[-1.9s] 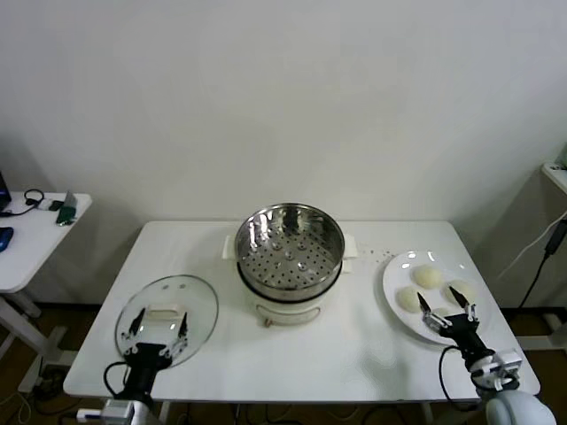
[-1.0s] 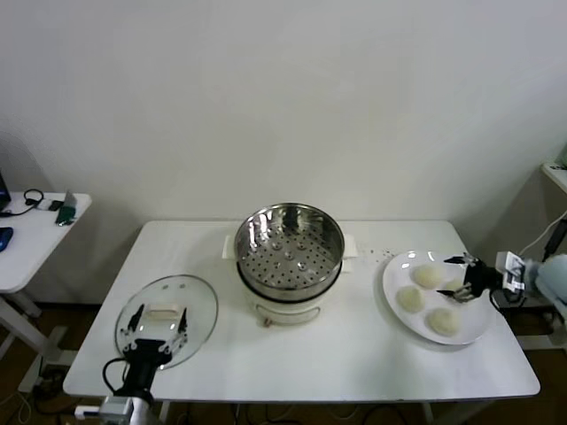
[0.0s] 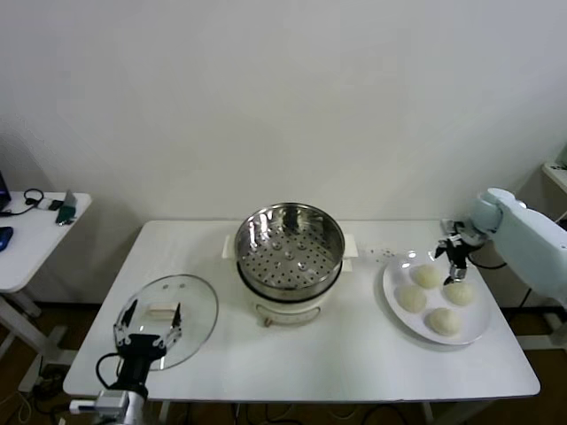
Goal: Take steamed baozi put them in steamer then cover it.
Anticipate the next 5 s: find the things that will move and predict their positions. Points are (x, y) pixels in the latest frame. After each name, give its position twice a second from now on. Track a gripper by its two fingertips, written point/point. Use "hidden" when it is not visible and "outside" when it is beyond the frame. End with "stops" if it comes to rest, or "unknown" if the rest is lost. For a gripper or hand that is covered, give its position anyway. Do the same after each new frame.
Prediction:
white steamed baozi: (428, 276) (427, 276) (427, 276) (426, 275) (428, 271) (408, 240) (365, 209) (320, 210) (293, 227) (286, 236) (286, 236)
robot's left gripper: (138, 298)/(180, 302) (133, 301)/(176, 304) (134, 302)/(177, 304) (134, 302)/(177, 304) (133, 301)/(177, 304) (135, 300)/(178, 302) (133, 303)/(177, 306) (131, 305)/(175, 308) (132, 306)/(175, 309) stops
robot's right gripper: (439, 261)/(448, 288) (429, 262)/(439, 288) (430, 264)/(440, 290) (428, 268)/(438, 290) (431, 262)/(440, 283) (401, 220)/(417, 239) (341, 197)/(365, 210) (294, 215)/(320, 219) (278, 231)/(304, 231) (275, 236)/(305, 236) (282, 219)/(313, 222)

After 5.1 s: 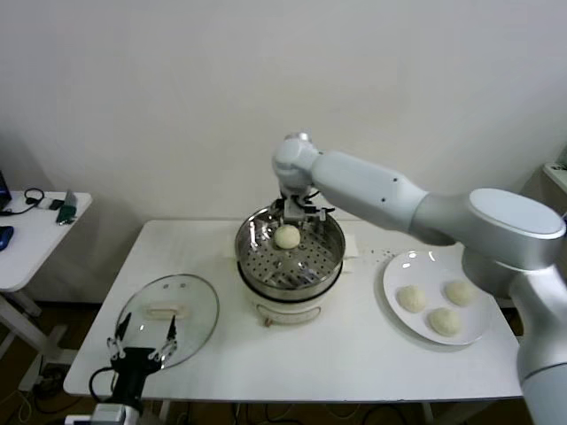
white steamed baozi: (411, 298) (411, 298) (411, 298) (411, 298) (411, 298) (409, 298) (408, 287) (381, 225) (321, 213) (281, 234) (271, 255)
robot's left gripper: (132, 311)/(176, 314) (134, 304)/(177, 307) (131, 304)/(174, 307) (133, 304)/(176, 307) (132, 307)/(175, 310) (131, 307)/(175, 310) (135, 307)/(178, 310) (144, 306)/(187, 310) stops
robot's right gripper: (288, 213)/(320, 219) (353, 206)/(372, 233) (408, 254)/(419, 283) (419, 284)/(427, 312) (414, 286)/(421, 314) (413, 289)/(419, 314) (409, 269)/(412, 292) (374, 207)/(375, 230) (309, 205)/(310, 229) (279, 239)/(282, 263) (274, 248)/(278, 274)

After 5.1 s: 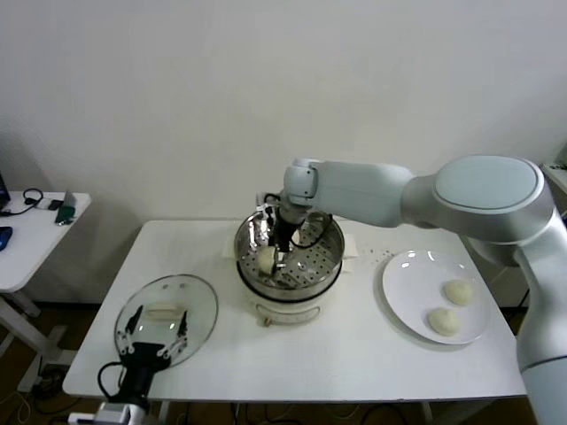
white steamed baozi: (445, 321) (445, 321) (445, 321) (445, 321) (445, 321) (444, 321) (443, 320) (432, 291) (381, 230) (319, 224) (303, 258)
robot's left gripper: (144, 304)/(187, 309) (142, 305)/(185, 310) (139, 302)/(182, 306) (138, 307)/(181, 310) (137, 313)/(180, 316) (135, 316)/(179, 318) (135, 316)/(178, 318) (138, 315)/(182, 317) (137, 318)/(180, 321) (130, 323)/(174, 324) (131, 324)/(175, 326)
robot's right gripper: (274, 246)/(278, 274) (291, 233)/(296, 260) (370, 231)/(379, 260) (430, 278)/(441, 308) (446, 302)/(457, 332) (443, 307)/(453, 337) (444, 310)/(453, 335) (424, 271)/(437, 295) (363, 211)/(387, 228) (297, 230)/(325, 236) (295, 265)/(323, 264)

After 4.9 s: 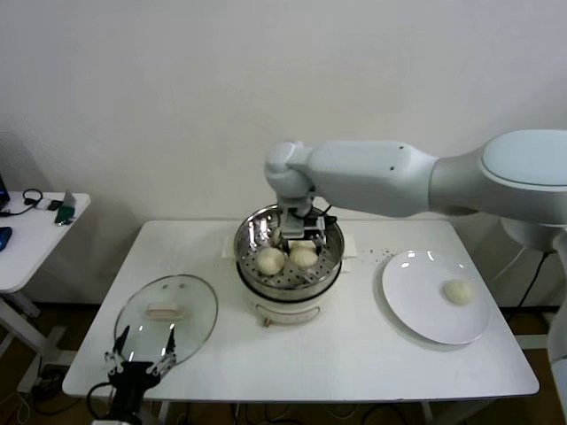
white steamed baozi: (303, 254) (302, 272) stops
white steamed baozi: (459, 292) (459, 292) (459, 292) (459, 292) (459, 292) (459, 292) (459, 292) (459, 292) (457, 292) (456, 291) (431, 257)
robot's left gripper: (131, 324)/(174, 325) (132, 326)/(176, 328) (132, 327)/(176, 328) (137, 324)/(180, 326) (140, 315)/(183, 318) (141, 313)/(184, 317) (139, 319)/(182, 322) (141, 319)/(184, 322) (140, 319)/(183, 322) (140, 320)/(183, 322) (149, 316)/(192, 319)
robot's right gripper: (294, 259)/(323, 259) (292, 277)/(321, 274) (290, 275)/(324, 272) (302, 243)/(337, 246) (379, 223)/(406, 245) (442, 256)/(460, 284) (463, 276)/(479, 304) (460, 277)/(474, 305) (456, 280)/(469, 307) (459, 284)/(469, 305) (429, 248)/(436, 270)

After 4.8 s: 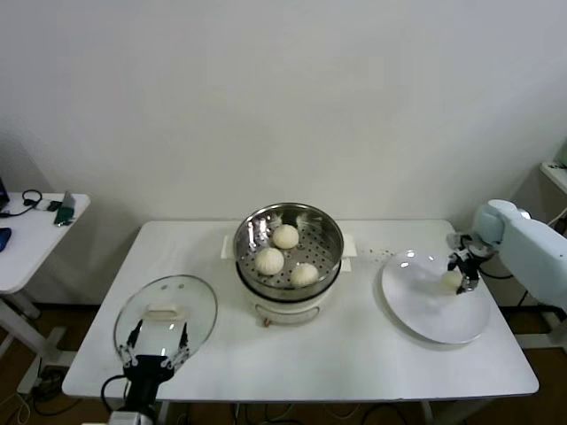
white steamed baozi: (454, 282) (397, 221) (370, 231) (343, 241) (316, 251) stops
robot's left gripper: (144, 318)/(187, 320) (159, 316)/(201, 320) (165, 311)/(207, 317) (162, 315)/(204, 321) (164, 313)/(205, 319) (165, 310)/(206, 316) (162, 304)/(204, 310) (156, 294)/(199, 301) (150, 287)/(194, 295) (144, 279)/(186, 293) (155, 289)/(177, 313)
robot's right gripper: (449, 269)/(457, 291) (394, 213)/(399, 234) (334, 203)/(339, 225) (316, 228)/(321, 249) (318, 242)/(324, 264) (318, 234)/(324, 260) (317, 203)/(320, 231) (325, 180)/(315, 208) (363, 190)/(341, 212) (397, 225)/(369, 239) (429, 266)/(398, 274)

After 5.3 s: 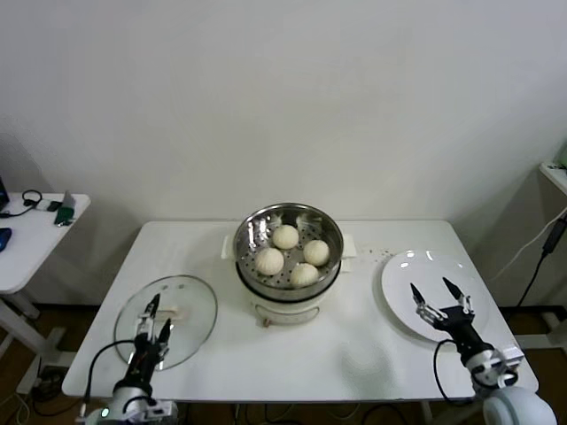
glass lid with white handle: (167, 321) (167, 321) (167, 321) (167, 321) (167, 321) (158, 318) (147, 310) (139, 278) (171, 252) (228, 240) (262, 236)
robot's left gripper: (161, 292)/(174, 317) (162, 294)/(169, 318) (159, 286)/(164, 309) (159, 278)/(166, 301) (163, 281)/(168, 297) (165, 289)/(166, 292) (152, 277)/(153, 280) (130, 241)/(131, 243) (160, 213)/(162, 215) (229, 202)/(230, 205) (273, 203)/(273, 205)
robot's right gripper: (441, 282)/(408, 288) (453, 288)/(419, 293) (455, 293)/(421, 298) (453, 299)/(419, 304) (451, 302)/(417, 308) (451, 303)/(417, 309) (453, 298)/(419, 305) (447, 288)/(414, 295) (436, 280)/(404, 288) (437, 279)/(405, 288) (441, 281)/(409, 290)

